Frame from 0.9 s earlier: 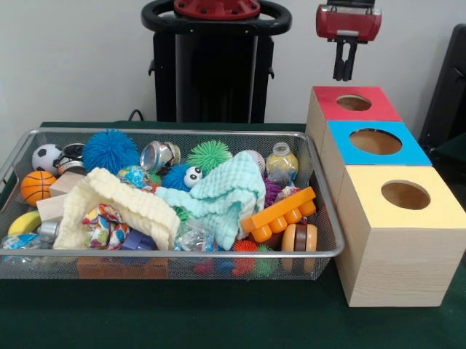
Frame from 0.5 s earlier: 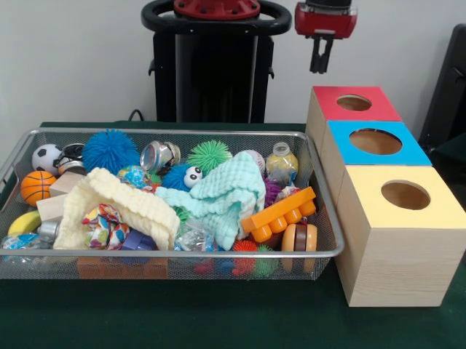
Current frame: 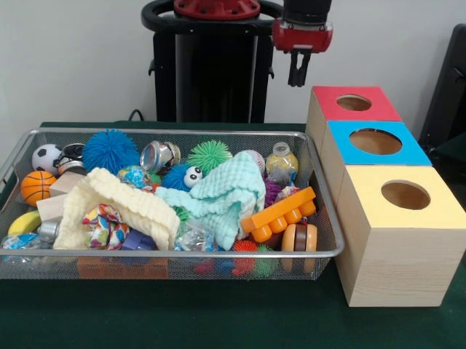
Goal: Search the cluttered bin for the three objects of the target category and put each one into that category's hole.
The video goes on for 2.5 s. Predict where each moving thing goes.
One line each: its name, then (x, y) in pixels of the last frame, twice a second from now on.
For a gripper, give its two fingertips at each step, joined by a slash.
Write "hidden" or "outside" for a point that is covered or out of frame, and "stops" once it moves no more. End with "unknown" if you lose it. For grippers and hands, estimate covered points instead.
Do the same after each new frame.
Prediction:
robot gripper: (293, 85)/(301, 86) (268, 116)/(276, 117) (255, 135)/(264, 135) (242, 146)/(265, 141) (243, 146)/(273, 139) (238, 133)/(268, 127)

